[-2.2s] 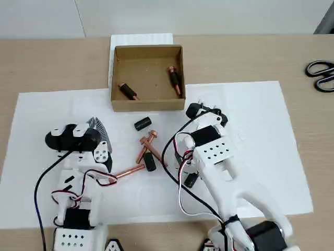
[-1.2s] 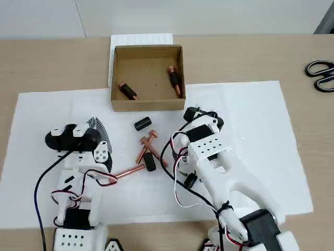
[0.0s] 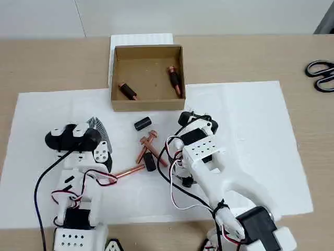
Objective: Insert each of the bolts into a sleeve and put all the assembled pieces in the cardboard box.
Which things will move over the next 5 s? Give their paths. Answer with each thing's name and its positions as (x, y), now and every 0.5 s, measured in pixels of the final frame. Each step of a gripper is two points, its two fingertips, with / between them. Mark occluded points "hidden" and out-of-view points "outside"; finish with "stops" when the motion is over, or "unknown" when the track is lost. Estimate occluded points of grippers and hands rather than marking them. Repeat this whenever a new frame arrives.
black sleeve: (188, 180) (187, 175) hidden (176, 136) (178, 131) (186, 124) (188, 121) (198, 119) (214, 116) stops
left gripper: (93, 117)/(97, 118) (92, 125)/(96, 125) (95, 134)/(99, 135) (95, 144)/(99, 145) (94, 148)/(98, 149) (91, 148)/(95, 149) (98, 147)/(102, 148) (118, 146)/(123, 146) (129, 141)/(135, 139) (132, 142)/(139, 136) (135, 142)/(144, 134)
right gripper: (182, 179)/(194, 178) (182, 174)/(193, 172) (180, 161)/(190, 158) (173, 144)/(184, 141) (172, 133)/(184, 130) (179, 125)/(191, 122) (182, 122)/(194, 119) (192, 119)/(204, 116) (208, 116)/(220, 113) stops

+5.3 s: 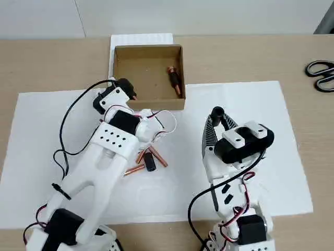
black sleeve: (217, 116) (217, 116) (216, 117) (215, 119) (215, 119) (215, 119) (215, 119) (214, 119) (213, 119) (209, 118) (204, 118)
copper bolt: (154, 152) (154, 152) (154, 152) (154, 152) (155, 150) (158, 143) (162, 135) (158, 134) (154, 134) (151, 129) (149, 124)
left gripper: (136, 142)/(146, 133) (137, 143)/(148, 134) (139, 144)/(149, 135) (141, 146)/(150, 138) (143, 143)/(149, 138) (146, 135)/(152, 130) (149, 127)/(156, 122) (149, 125)/(156, 122) (148, 123)/(156, 121) (144, 119)/(153, 118) (138, 114)/(150, 114)
right gripper: (210, 116)/(223, 113) (210, 116)/(223, 113) (209, 117)/(223, 115) (208, 118)/(222, 116) (208, 118)/(222, 116) (208, 118)/(222, 116) (208, 118)/(222, 116) (207, 118)/(221, 116) (206, 119)/(219, 116) (202, 118)/(215, 116) (197, 118)/(210, 115)

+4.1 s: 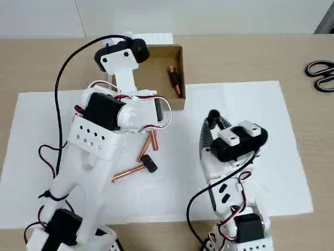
black sleeve: (213, 119) (208, 118) (202, 118) (198, 117) (188, 118) (179, 121) (176, 122) stops
copper bolt: (153, 133) (151, 128) (148, 123) (148, 116) (146, 107) (146, 106) (154, 111) (157, 113) (160, 114) (164, 118) (167, 120)
left gripper: (148, 123)/(156, 121) (143, 118)/(152, 117) (137, 113)/(149, 113) (135, 109)/(150, 109) (132, 104)/(148, 103) (132, 104)/(149, 103) (141, 108)/(157, 108) (145, 110)/(162, 110) (148, 111)/(165, 113) (154, 115)/(169, 117) (157, 117)/(172, 120)
right gripper: (206, 119)/(219, 116) (201, 118)/(214, 115) (196, 118)/(209, 115) (191, 117)/(204, 114) (181, 119)/(194, 114) (173, 123)/(185, 116) (170, 124)/(182, 117) stops

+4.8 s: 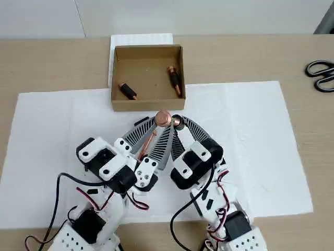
copper bolt: (167, 120) (167, 119) (166, 119) (167, 119) (173, 119) (174, 124) (174, 124) (174, 124) hidden hidden hidden
left gripper: (157, 117)/(172, 120) (157, 116)/(172, 120) (157, 116)/(171, 121) (158, 117)/(172, 122) (162, 119)/(177, 127) (161, 118)/(183, 131) (141, 102)/(154, 108) (106, 100)/(110, 102) (84, 105)/(88, 106) (62, 110)/(66, 110) (53, 112)/(57, 112)
right gripper: (172, 125)/(183, 117) (170, 126)/(181, 117) (169, 127)/(179, 118) (168, 128)/(178, 119) (169, 127)/(181, 119) (168, 128)/(181, 119) (168, 128)/(181, 119) (168, 128)/(181, 119) (171, 100)/(183, 93) (175, 73)/(186, 67) (165, 61)/(176, 57)

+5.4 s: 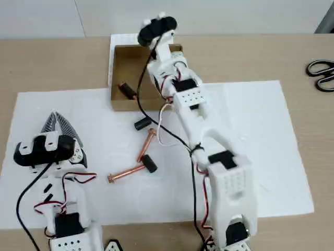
black sleeve: hidden (151, 65) (151, 67) hidden hidden hidden hidden hidden hidden hidden (166, 74)
copper bolt: hidden (151, 65) (151, 67) hidden hidden hidden hidden hidden (166, 73) stops
right gripper: (151, 61)/(162, 56) (147, 66)/(157, 62) (145, 68)/(160, 63) (144, 67)/(165, 62) (144, 67)/(165, 62) (143, 71)/(164, 66) (138, 84)/(157, 78) (136, 104)/(154, 99) (139, 125)/(157, 123) (139, 140)/(157, 138) (140, 148)/(157, 145)

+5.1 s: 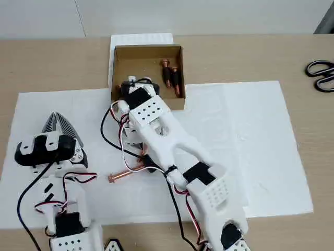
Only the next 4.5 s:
black sleeve: (149, 163) (149, 163) (149, 163) (150, 163) (151, 162) (156, 144) hidden hidden (211, 122) (210, 126)
left gripper: (53, 112)/(57, 112) (53, 112)/(57, 112) (53, 112)/(57, 112) (53, 112)/(57, 112) (55, 116)/(58, 115) (70, 125)/(74, 125) (88, 133)/(92, 134) (105, 136)/(110, 137) (124, 137)/(128, 139) (139, 138)/(148, 141)
right gripper: (140, 150)/(158, 146) (140, 161)/(156, 153) (141, 165)/(156, 156) (144, 166)/(155, 158) (146, 165)/(156, 158) (151, 147)/(161, 141) (178, 130)/(189, 125) (197, 124)/(209, 121) (202, 122)/(215, 119) (203, 124)/(216, 122)

